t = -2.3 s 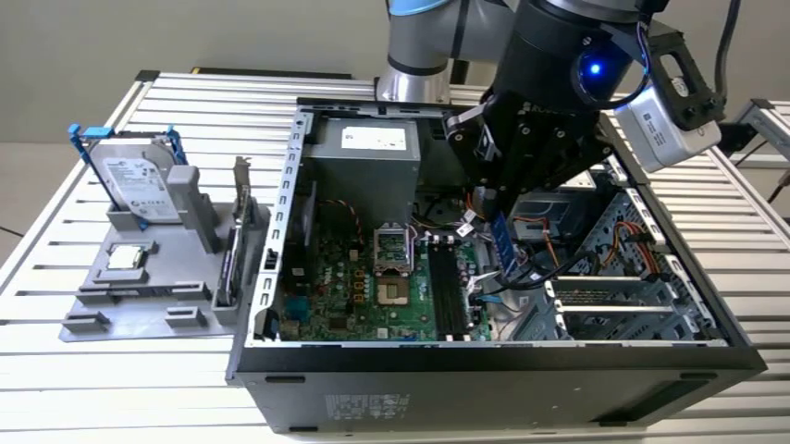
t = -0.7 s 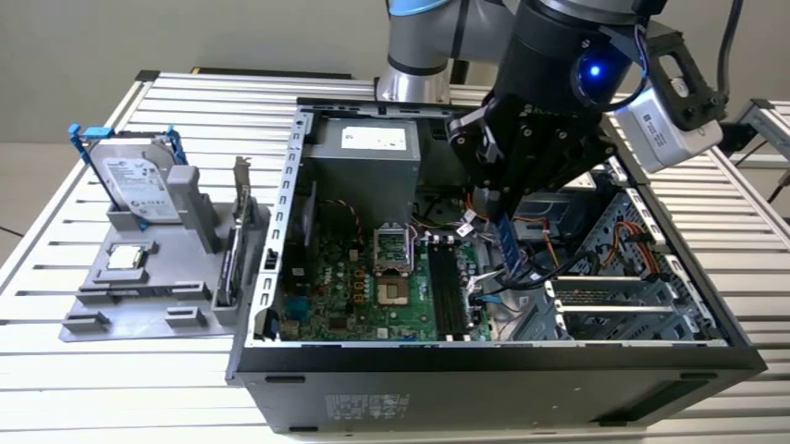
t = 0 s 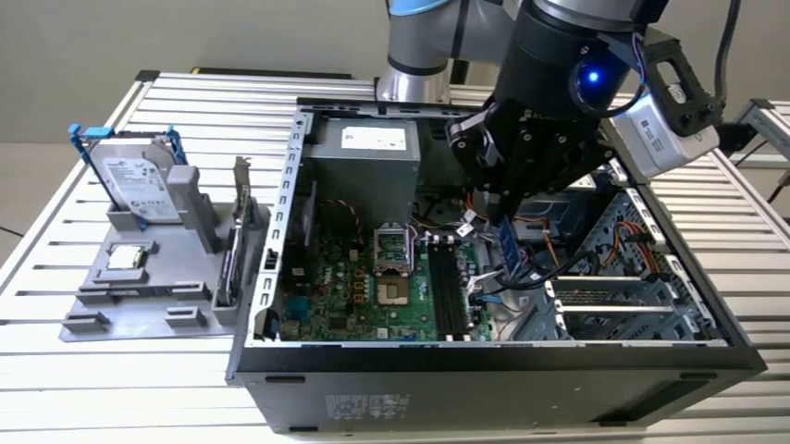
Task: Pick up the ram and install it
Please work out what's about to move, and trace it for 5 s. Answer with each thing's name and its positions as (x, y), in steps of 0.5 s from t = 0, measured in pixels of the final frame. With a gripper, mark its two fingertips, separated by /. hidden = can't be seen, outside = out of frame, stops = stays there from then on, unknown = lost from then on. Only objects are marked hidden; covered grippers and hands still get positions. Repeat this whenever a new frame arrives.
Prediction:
blue RAM stick: (500, 218) (503, 221) (506, 223) (508, 225) (511, 227) (513, 229) (512, 230) stops
gripper: (498, 218)/(498, 218) (501, 219)/(501, 219) (505, 221)/(505, 221) (509, 222)/(509, 222) (511, 223)/(511, 223) (511, 225)/(511, 225) (510, 228)/(510, 228) stops

